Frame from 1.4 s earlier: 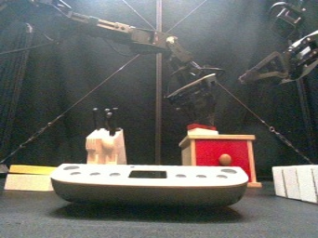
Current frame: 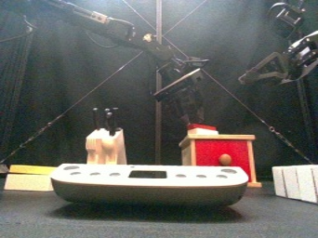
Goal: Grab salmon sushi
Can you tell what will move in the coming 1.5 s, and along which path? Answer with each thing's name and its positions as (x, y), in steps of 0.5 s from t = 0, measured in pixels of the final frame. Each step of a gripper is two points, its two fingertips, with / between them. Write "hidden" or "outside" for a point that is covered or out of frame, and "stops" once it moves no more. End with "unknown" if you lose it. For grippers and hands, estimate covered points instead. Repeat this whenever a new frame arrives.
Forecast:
left gripper: (188, 124)/(200, 124) (194, 126)/(198, 125) (200, 127)/(195, 126) (201, 128)/(195, 126)

